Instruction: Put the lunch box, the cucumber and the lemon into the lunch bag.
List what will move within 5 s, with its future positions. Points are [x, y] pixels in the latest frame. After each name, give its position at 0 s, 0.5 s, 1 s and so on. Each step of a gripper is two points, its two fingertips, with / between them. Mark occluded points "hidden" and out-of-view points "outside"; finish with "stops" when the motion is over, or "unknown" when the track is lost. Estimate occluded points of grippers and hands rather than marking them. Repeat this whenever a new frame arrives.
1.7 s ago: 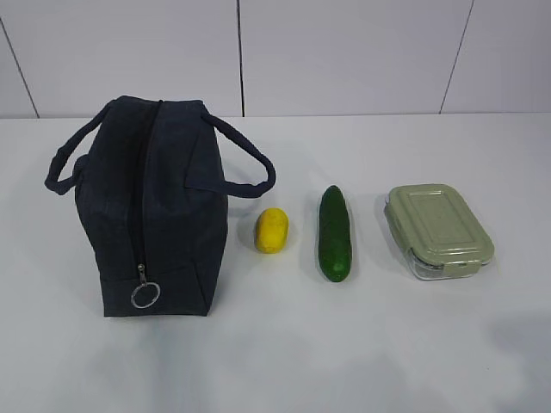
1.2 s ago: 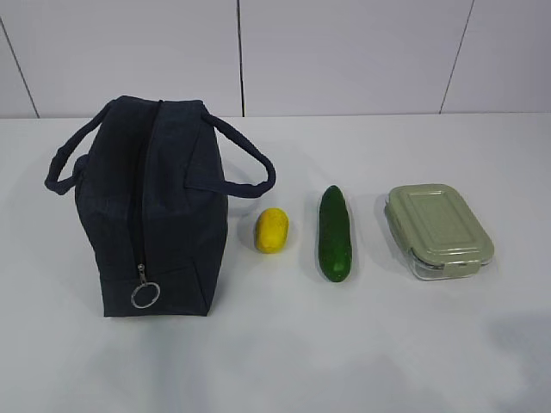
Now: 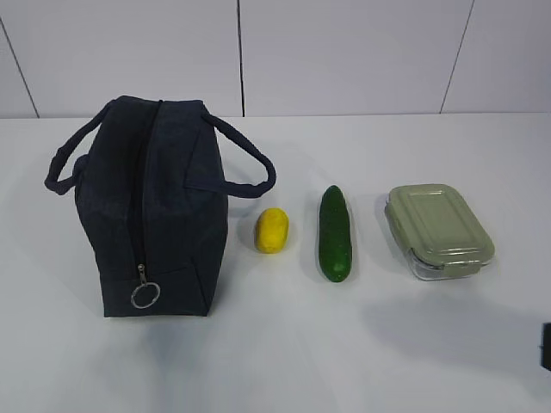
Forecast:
green-lidded lunch box: [439, 231] [439, 231] [439, 231] [439, 231] [439, 231] [439, 231] [439, 231] [439, 231] [434, 232] [424, 234] [419, 237]
robot's right gripper: [547, 352]/outside [412, 253]/[418, 256] [476, 155]/[484, 164] [506, 200]/[515, 207] [491, 192]/[508, 205] [473, 199]/[491, 216] [464, 213]/[480, 229] [443, 222]/[458, 237] [438, 224]/[451, 242] stops

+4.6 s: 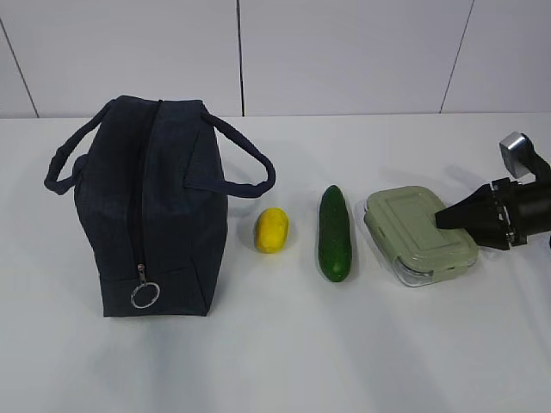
navy lunch bag: [154, 206] [154, 206] [154, 206] [154, 206] [154, 206] [147, 198] [129, 183] [113, 185] [119, 194] stops
robot's left gripper: outside outside outside [18, 166]/[45, 157] [75, 163]/[99, 151] [110, 188]/[126, 181] [97, 151]/[99, 151] [107, 167]/[109, 167] [117, 172]/[119, 172] stops
robot's right gripper: [440, 227]/[448, 240] [440, 228]/[448, 240] [440, 228]/[448, 241] [440, 228]/[448, 241] [440, 228]/[448, 241] [440, 229]/[448, 242] [440, 229]/[448, 242] [440, 229]/[448, 242] [439, 228]/[448, 241] [434, 225]/[443, 237] [435, 215]/[444, 227]

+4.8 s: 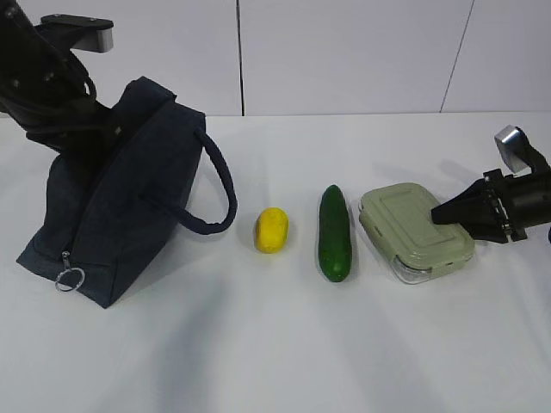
navy lunch bag: [119, 194] [119, 194] [119, 194] [119, 194] [119, 194] [119, 194] [120, 195] [129, 197] [148, 200] [140, 187] [124, 178]
green-lidded lunch box: [417, 232] [414, 223] [398, 204] [372, 181] [347, 151] [288, 133] [247, 125] [228, 124] [229, 126] [231, 134] [234, 158]
robot's left gripper: [117, 172]/[119, 172] [117, 172]/[119, 172] [117, 172]/[119, 172] [117, 172]/[119, 172] [117, 172]/[119, 172] [117, 172]/[119, 172] [118, 172]/[120, 172] [129, 169]/[131, 169] [147, 166]/[149, 166] [147, 140]/[149, 140] [157, 135]/[159, 135]
robot's right gripper: [435, 218]/[444, 230] [434, 209]/[443, 222] [425, 186]/[435, 199] [390, 167]/[399, 180] [364, 135]/[373, 149] [302, 110]/[312, 127] [264, 112]/[275, 130] [254, 107]/[265, 126] [254, 107]/[265, 126] [256, 117]/[268, 134] [256, 144]/[268, 160]

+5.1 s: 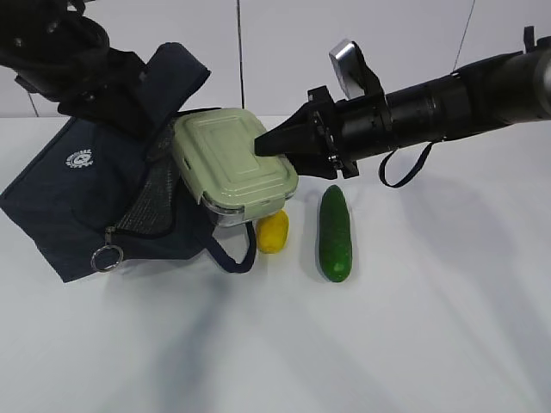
navy lunch bag: [120, 178] [140, 195] [153, 202] [147, 206] [149, 216] [157, 222] [162, 221] [162, 220] stops
green-lidded lunch box: [235, 166] [234, 162] [231, 162] [217, 167] [208, 181] [204, 194] [184, 205] [168, 211] [161, 212] stops
robot's left gripper: [161, 134]/[163, 134] [184, 150]/[186, 149] [203, 152]/[205, 152] [203, 152]/[205, 152] [207, 162]/[209, 162] [213, 175]/[215, 175] [214, 171]/[216, 171] stops
robot's right gripper: [256, 149]/[268, 165] [255, 144]/[266, 161] [255, 144]/[266, 160] [236, 147]/[248, 163] [224, 160]/[237, 173] [224, 178]/[237, 192] [202, 191]/[214, 204] [182, 205]/[195, 217] [172, 217]/[185, 230] [168, 229]/[180, 242] [165, 233]/[182, 246]

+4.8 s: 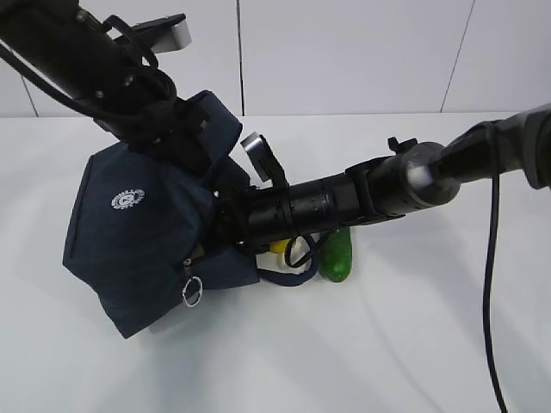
navy lunch bag: [163, 219] [169, 214] [174, 211] [174, 207] [167, 205] [163, 203] stops
green-lidded lunch box: [158, 214] [167, 217] [174, 218] [171, 215] [163, 214] [157, 213] stops
green cucumber: [335, 233] [337, 234] [338, 235] [336, 234] [337, 234] [337, 234] [337, 234] [337, 234] [336, 225] [298, 175] [264, 173]
robot's left gripper: [217, 170]/[219, 170] [216, 171]/[218, 171] [217, 171]/[218, 171] [203, 165]/[205, 165] [196, 167]/[197, 167] [182, 163]/[184, 163] stops
robot's right gripper: [167, 231]/[181, 244] [167, 229]/[184, 242] [220, 171]/[234, 186] [266, 140]/[279, 155] [301, 176]/[321, 182] [332, 191]/[357, 192] [323, 223]/[350, 221] [325, 234]/[353, 233] [323, 240]/[342, 240] [279, 177]/[295, 183] [252, 171]/[268, 181]

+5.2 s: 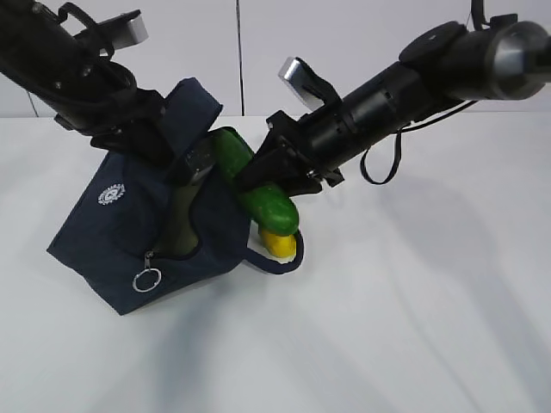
navy lunch bag: [159, 202] [159, 202] [159, 202] [160, 202] [160, 202] [160, 202] [158, 201] [147, 198] [136, 195] stops
green-lidded lunch box: [153, 213] [153, 213] [153, 213] [153, 213] [153, 213] [153, 212] [150, 212] [136, 211] [126, 212] hidden hidden
green cucumber: [255, 182] [223, 178] [198, 171] hidden hidden hidden hidden [148, 172] hidden hidden hidden
robot's left gripper: [179, 164]/[181, 164] [180, 164]/[182, 163] [181, 163]/[183, 163] [182, 163]/[184, 162] [182, 163]/[184, 163] [182, 164]/[184, 164] [169, 161]/[171, 160] [138, 156]/[140, 156] [114, 156]/[115, 155] stops
robot's right gripper: [238, 187]/[253, 197] [204, 176]/[219, 189] [182, 164]/[197, 179] [175, 157]/[194, 177] [198, 153]/[217, 170] [264, 168]/[286, 172] [294, 188]/[317, 186] [295, 217]/[318, 214] [274, 229]/[297, 224] [264, 239]/[286, 235] [276, 220]/[293, 218]

